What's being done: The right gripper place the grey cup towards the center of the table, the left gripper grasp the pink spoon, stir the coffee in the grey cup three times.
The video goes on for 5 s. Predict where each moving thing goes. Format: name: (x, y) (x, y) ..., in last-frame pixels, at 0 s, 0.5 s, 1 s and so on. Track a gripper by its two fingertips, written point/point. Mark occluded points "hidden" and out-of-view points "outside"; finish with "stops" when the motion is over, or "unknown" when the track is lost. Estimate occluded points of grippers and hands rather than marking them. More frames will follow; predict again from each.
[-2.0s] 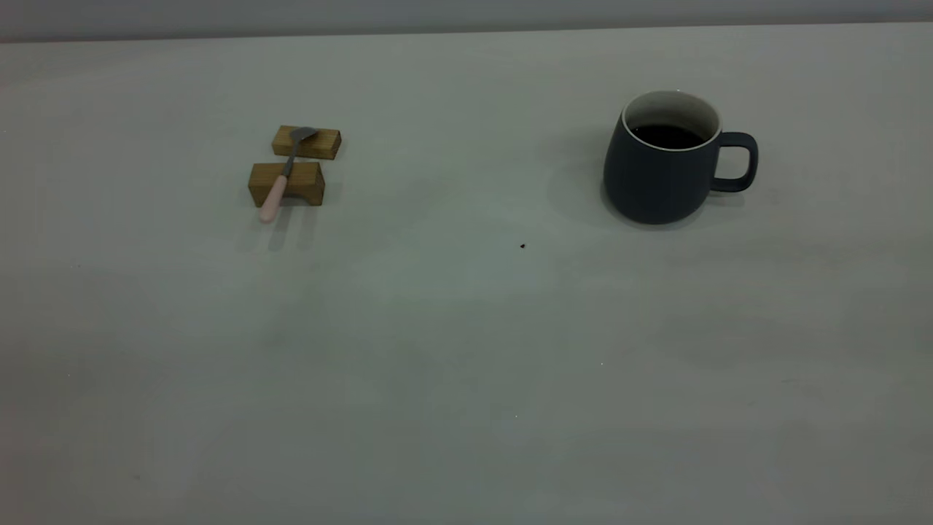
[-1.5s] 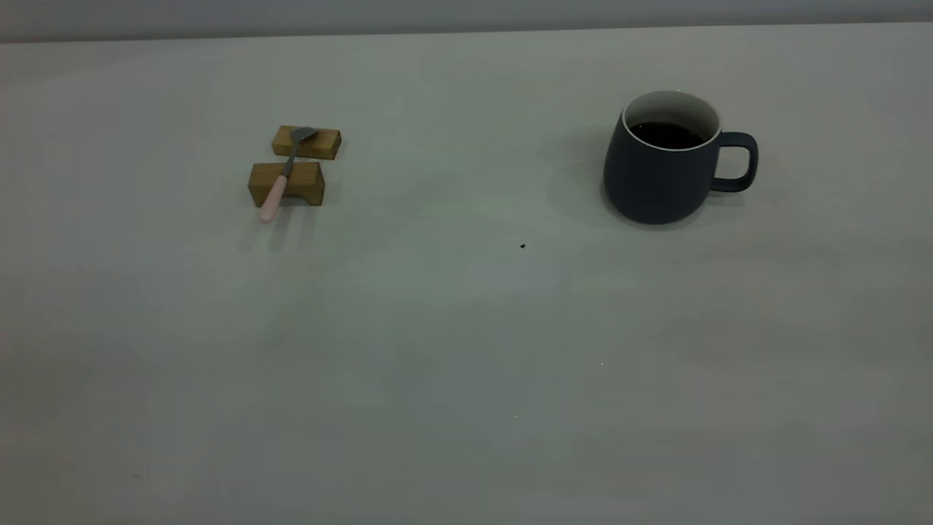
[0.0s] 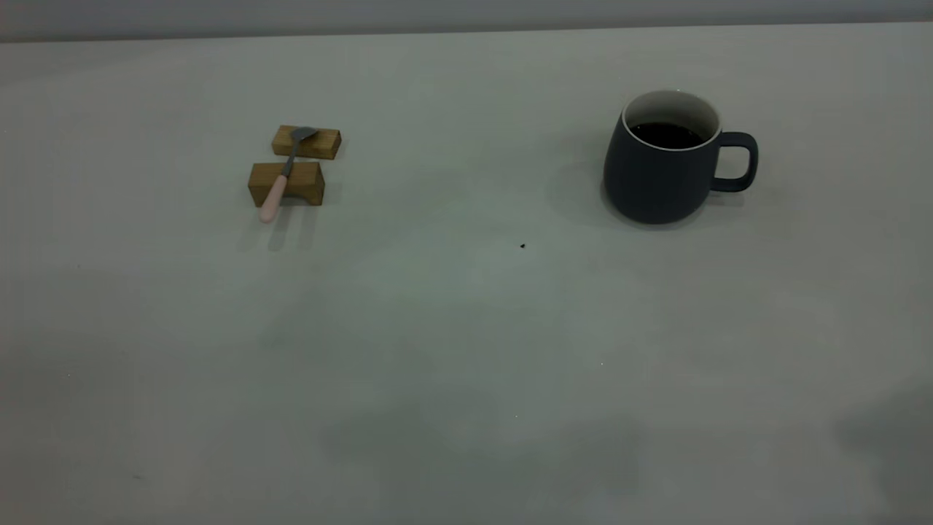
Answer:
dark grey cup: (671, 157) (671, 157) (671, 156) (671, 155) (582, 172) (493, 189) stops
robot's right gripper: outside outside (807, 165)/(826, 107) (741, 155)/(752, 100) (652, 192)/(658, 139) (530, 213)/(544, 161) (611, 4)/outside outside outside outside outside

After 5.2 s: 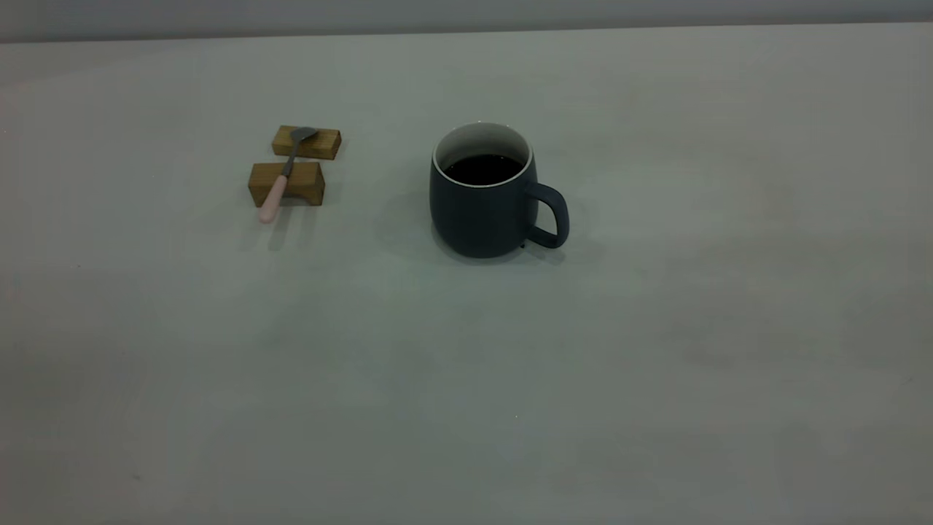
pink-handled spoon: (286, 175) (286, 175) (286, 175) (286, 175) (286, 175) (286, 175) (285, 174) (304, 117) (364, 12) (498, 33) (491, 112)
robot's left gripper: outside outside outside outside (111, 127)/(193, 125) (214, 206)/(280, 206) (257, 212)/(297, 212) (262, 120)/(280, 116) outside outside (513, 72)/(508, 63)

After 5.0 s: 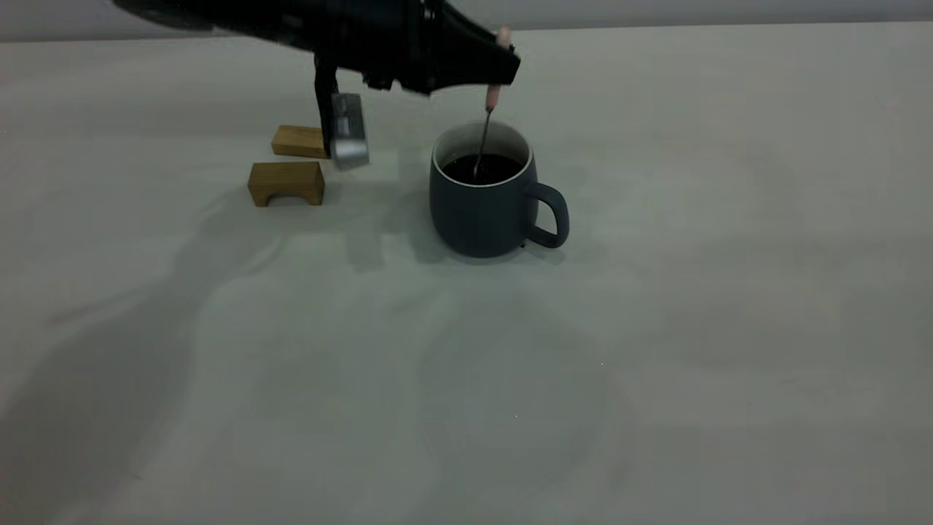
pink-handled spoon: (488, 112) (519, 108) (504, 127) (517, 113) (494, 127) (494, 148) (499, 158) (502, 152) stops
robot's left gripper: (515, 68)/(511, 60) (544, 62)/(540, 52) (524, 79)/(519, 68) (542, 79)/(538, 71) (530, 81)/(526, 69) (532, 116)/(531, 106) (515, 121)/(514, 102) (396, 103)/(438, 49) outside outside outside

